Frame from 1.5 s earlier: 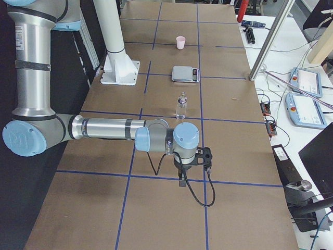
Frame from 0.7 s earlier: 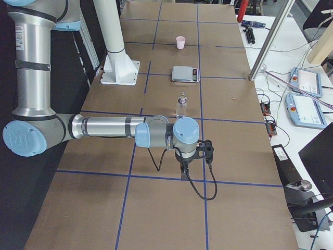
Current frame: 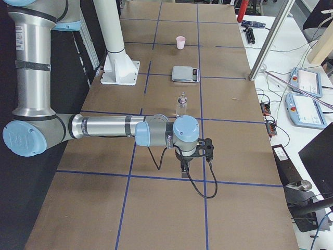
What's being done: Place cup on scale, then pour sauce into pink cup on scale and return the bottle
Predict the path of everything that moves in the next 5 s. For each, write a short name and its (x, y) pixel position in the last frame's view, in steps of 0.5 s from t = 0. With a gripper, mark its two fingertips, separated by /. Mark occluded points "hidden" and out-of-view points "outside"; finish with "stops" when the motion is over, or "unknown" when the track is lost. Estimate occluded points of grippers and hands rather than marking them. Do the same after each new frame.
robot's left gripper: outside (191, 5)/(188, 9) (186, 19)/(187, 23) (185, 27)/(185, 32) (184, 31)/(184, 36) (183, 33)/(183, 38) (183, 35)/(182, 40) (183, 36)/(183, 41) (183, 37)/(182, 41) stops

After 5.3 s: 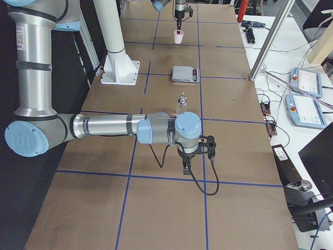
pink cup: (178, 37) (182, 41) (185, 44) (187, 49) (186, 57) (185, 65) (184, 67) stops
robot's left gripper: (180, 34)/(180, 34) (182, 31)/(182, 31) (187, 40)/(187, 40) (185, 53)/(185, 54) (185, 61)/(185, 61) (184, 63)/(184, 63) (183, 64)/(183, 64) (182, 60)/(185, 64) (184, 48)/(186, 54) (182, 32)/(184, 38) (190, 16)/(189, 22)
robot's right gripper: (187, 152)/(187, 170) (188, 149)/(189, 167) (189, 149)/(189, 168) (188, 151)/(188, 169) (189, 150)/(189, 168) (190, 148)/(190, 167) (191, 147)/(191, 166) (192, 146)/(192, 164) (193, 133)/(194, 151) (182, 109)/(182, 126) (170, 91)/(169, 106)

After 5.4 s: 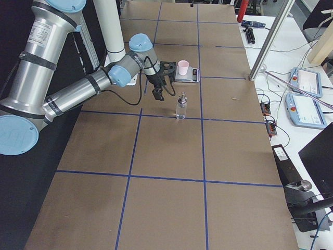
robot's left gripper: (197, 2)/(193, 9) outside outside outside outside stops
robot's right gripper: (165, 86)/(163, 100) (165, 87)/(163, 100) (166, 85)/(165, 97) (168, 89)/(168, 100) (169, 95)/(169, 105) (169, 100)/(171, 110) (171, 99)/(172, 110) (173, 100)/(175, 109) (176, 102)/(177, 112) (180, 103)/(181, 112) (182, 104)/(182, 113)

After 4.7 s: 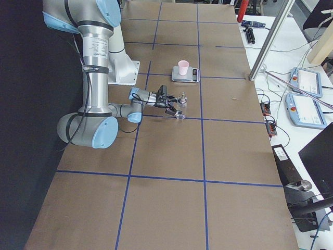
clear glass sauce bottle: (182, 107) (182, 107) (182, 107) (182, 106) (183, 104) (184, 102) (187, 97) (189, 91) (192, 84) (194, 76) (191, 74)
robot's right gripper: (181, 103)/(182, 113) (182, 104)/(183, 114) (183, 104)/(184, 114) (184, 104)/(185, 113) (186, 105)/(187, 113) (188, 103)/(189, 109) (190, 94)/(192, 100) (192, 90)/(195, 95) (196, 84)/(200, 86) (198, 78)/(201, 78) (194, 75)/(197, 74)

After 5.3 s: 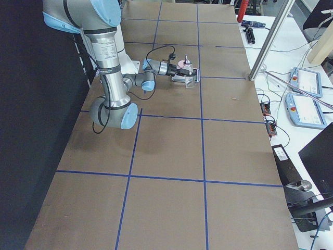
robot's right gripper: (192, 76)/(195, 75) (193, 77)/(195, 74) (194, 75)/(196, 70) (194, 75)/(196, 69) (195, 77)/(196, 70) (195, 77)/(196, 70) stops

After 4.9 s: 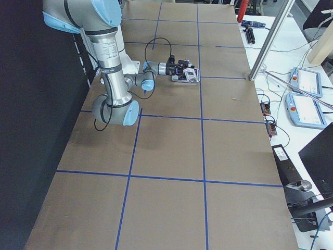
clear glass sauce bottle: (189, 73) (189, 73) (188, 72) (188, 71) (187, 69) (187, 67) (186, 67) (186, 70) (186, 74) (186, 84) (187, 94)
robot's right gripper: (194, 75)/(195, 68) (193, 75)/(194, 67) (193, 74)/(193, 67) (193, 73)/(193, 66) (192, 73)/(193, 66) (192, 70)/(193, 65) (191, 69)/(193, 67) (189, 70)/(192, 71) (190, 75)/(192, 78) (192, 84)/(193, 89) (193, 95)/(194, 102)

